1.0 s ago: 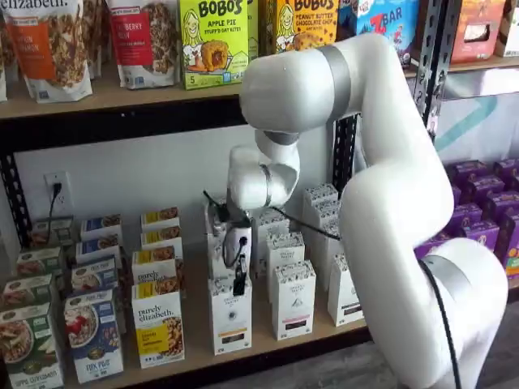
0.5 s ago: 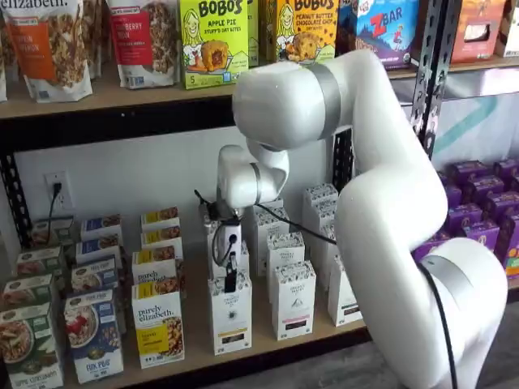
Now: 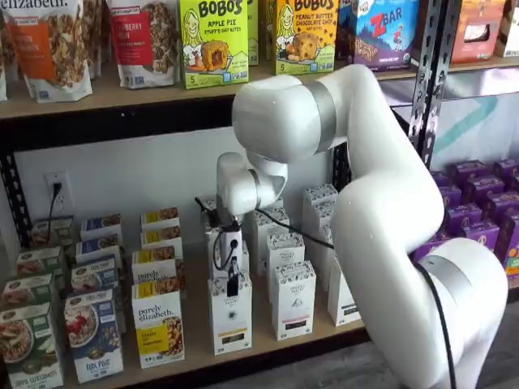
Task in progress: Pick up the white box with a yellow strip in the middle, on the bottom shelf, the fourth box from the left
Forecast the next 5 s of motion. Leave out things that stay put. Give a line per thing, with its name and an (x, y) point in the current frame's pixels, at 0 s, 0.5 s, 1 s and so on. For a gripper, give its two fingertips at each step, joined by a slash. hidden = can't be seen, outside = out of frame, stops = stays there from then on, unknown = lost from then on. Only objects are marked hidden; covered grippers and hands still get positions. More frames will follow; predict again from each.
white box with yellow strip: (231, 314) (231, 314) (231, 314) (231, 314) (231, 314) (231, 314) (230, 315) (228, 315) (229, 316) (238, 317) (241, 319)
gripper: (232, 292)/(226, 269) (232, 293)/(226, 271) (233, 295)/(227, 272) (234, 298)/(228, 276) (234, 303)/(228, 282) (232, 302)/(227, 285) (230, 301)/(226, 288) (228, 302)/(225, 290) (229, 302)/(226, 289) (238, 302)/(234, 289) (242, 304)/(238, 291)

